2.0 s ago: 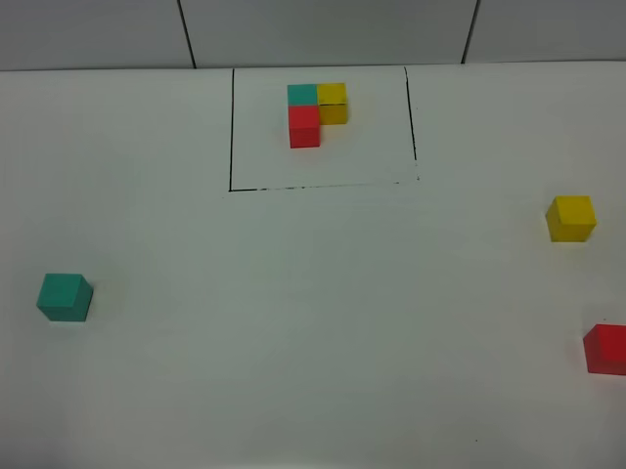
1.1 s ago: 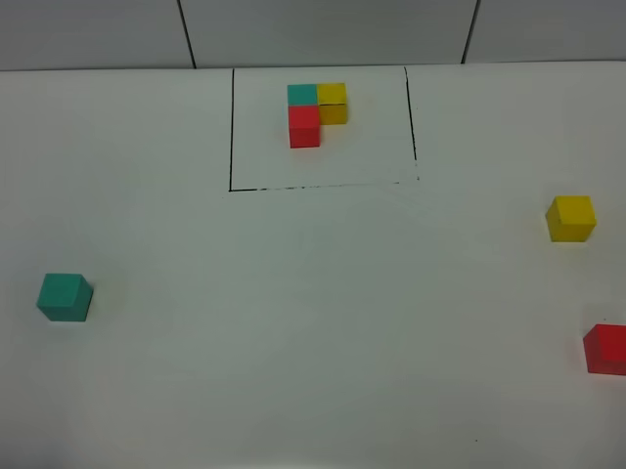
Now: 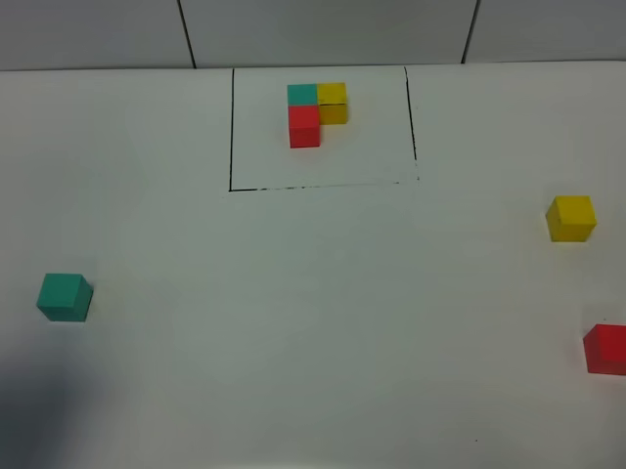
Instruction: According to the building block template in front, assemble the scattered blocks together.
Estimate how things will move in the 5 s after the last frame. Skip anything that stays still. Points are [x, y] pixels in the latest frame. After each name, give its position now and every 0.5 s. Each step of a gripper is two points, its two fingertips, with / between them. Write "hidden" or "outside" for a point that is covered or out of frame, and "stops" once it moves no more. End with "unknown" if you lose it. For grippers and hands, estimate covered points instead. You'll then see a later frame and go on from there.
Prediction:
teal cube: [65, 297] [65, 297] [65, 297] [65, 297] [65, 297] [65, 297] [70, 295] [119, 260] hidden hidden [309, 228]
left gripper: outside [11, 279]/[0, 279] [48, 292]/[0, 292] [78, 302]/[2, 301] [93, 304]/[11, 303] [101, 314]/[24, 315] [88, 312]/[47, 312] [133, 279]/[100, 267] [221, 257]/[197, 241] [289, 251]/[278, 227] [303, 259]/[303, 226]

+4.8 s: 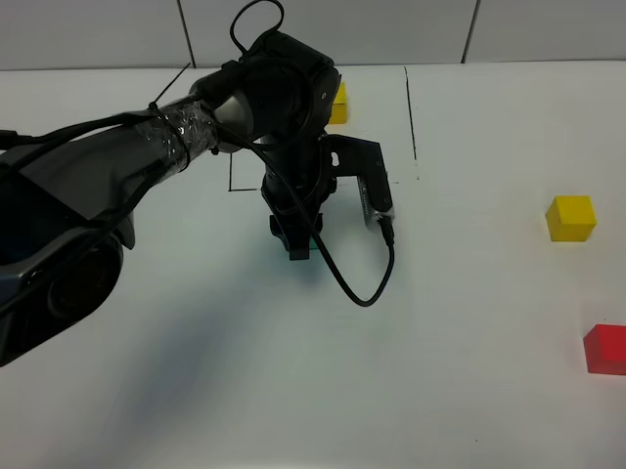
left gripper: [299, 258]/[299, 226] [307, 260]/[309, 226] [308, 267]/[310, 232] [308, 267]/[310, 232] [310, 266]/[312, 231] [312, 270]/[314, 217] [325, 233]/[313, 191] [252, 126]/[229, 116] [109, 122]/[96, 115] [5, 119]/[0, 113] outside

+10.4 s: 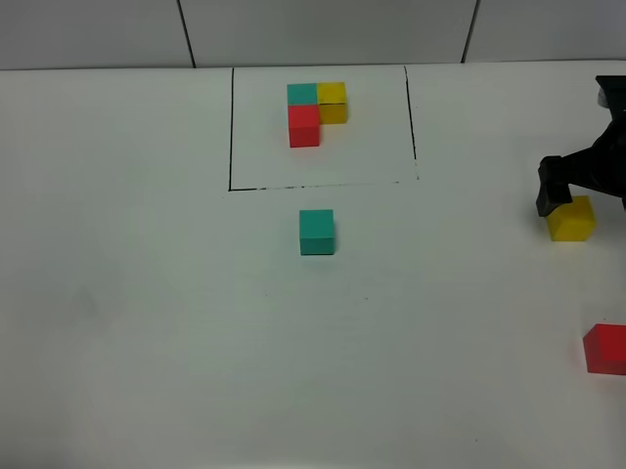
yellow cube: [571, 218] [571, 218] [568, 218] [477, 215] [404, 221] [373, 238] [361, 234] [356, 233] stops
right gripper: [542, 216]/[624, 213] [543, 231]/[611, 229] [552, 233]/[590, 229] [473, 234]/[487, 216] [407, 242]/[406, 214] [378, 256]/[376, 228] [365, 252]/[363, 224] [360, 253]/[358, 223] [356, 252]/[355, 223] [356, 252]/[354, 223] [356, 259]/[354, 219]

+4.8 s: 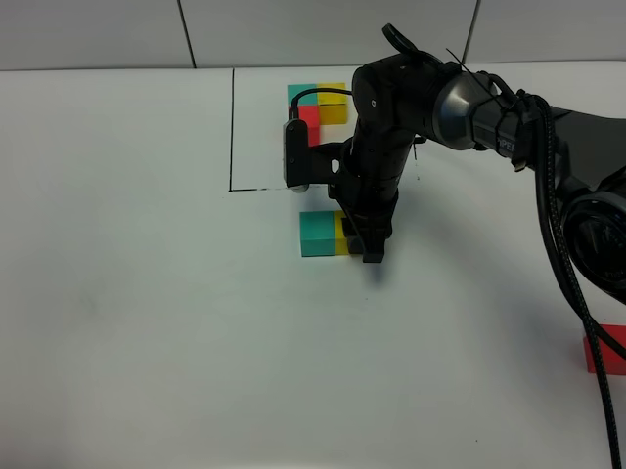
red cube: [609, 349] [609, 349] [609, 349] [609, 349] [609, 349] [609, 349] [609, 349] [610, 349] [613, 351] [534, 343] [394, 313]
right gripper: [356, 253]/[354, 223] [359, 269]/[357, 214] [380, 268]/[380, 216] [443, 260]/[443, 221] [531, 292]/[560, 278] [589, 334]/[624, 334] [582, 359]/[624, 360] [582, 364]/[624, 366] [592, 369]/[624, 369] [512, 362]/[559, 362] [372, 331]/[416, 328]

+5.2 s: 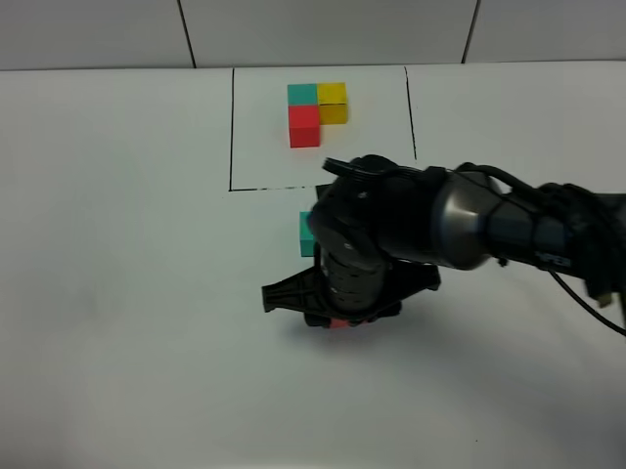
red cube: [349, 304] [326, 288] [321, 272] [315, 273] [314, 273] [314, 272] [314, 270] [316, 265] stops
right gripper: [327, 321]/[371, 318] [304, 307]/[347, 301] [301, 290]/[342, 284] [295, 292]/[336, 289] [293, 292]/[335, 289] [293, 290]/[335, 288] [294, 288]/[335, 287] [296, 281]/[336, 280] stops

